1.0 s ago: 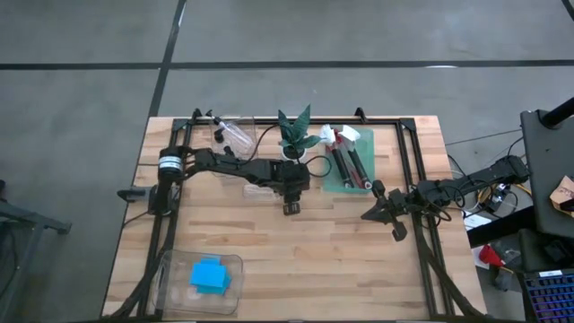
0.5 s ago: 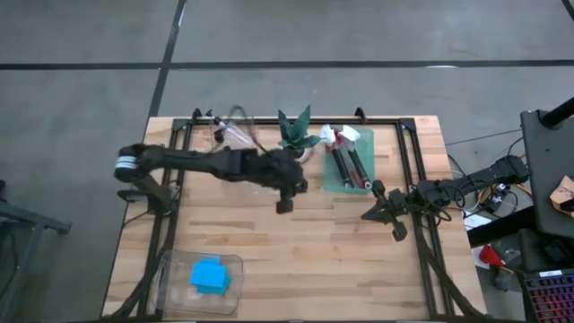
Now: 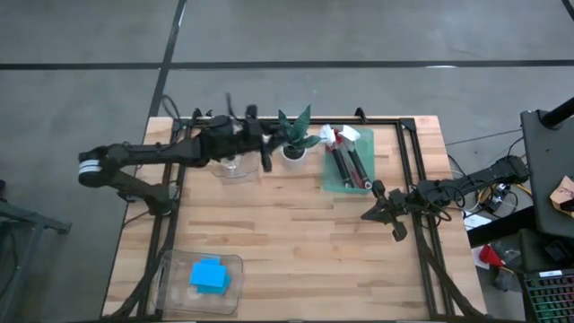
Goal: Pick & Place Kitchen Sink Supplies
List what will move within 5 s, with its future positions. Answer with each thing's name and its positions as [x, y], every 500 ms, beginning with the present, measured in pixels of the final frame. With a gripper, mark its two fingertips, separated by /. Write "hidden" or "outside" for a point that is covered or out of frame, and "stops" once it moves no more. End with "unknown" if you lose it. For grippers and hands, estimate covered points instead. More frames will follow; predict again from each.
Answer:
clear pump bottle: [272, 144] [257, 138] [249, 142] [245, 148] [245, 153] stops
robot's left gripper: [288, 129]/[291, 136] [262, 116]/[266, 121] [253, 117]/[257, 121] [252, 124]/[257, 129] [253, 130]/[260, 136] [248, 127]/[257, 135] [242, 126]/[251, 135] [240, 135]/[250, 143] [235, 130]/[244, 140] [230, 129]/[239, 140] [242, 166]/[242, 167]

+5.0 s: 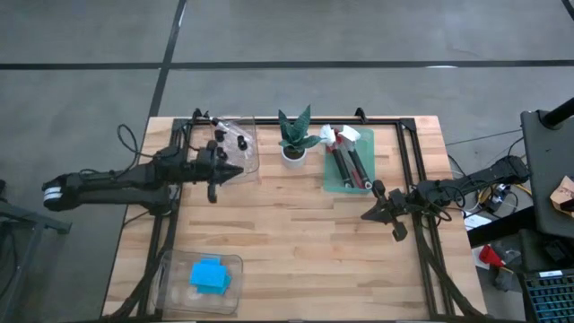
robot's left gripper: [242, 166]/[242, 167] [229, 180]/[229, 180] [222, 191]/[222, 191] stops

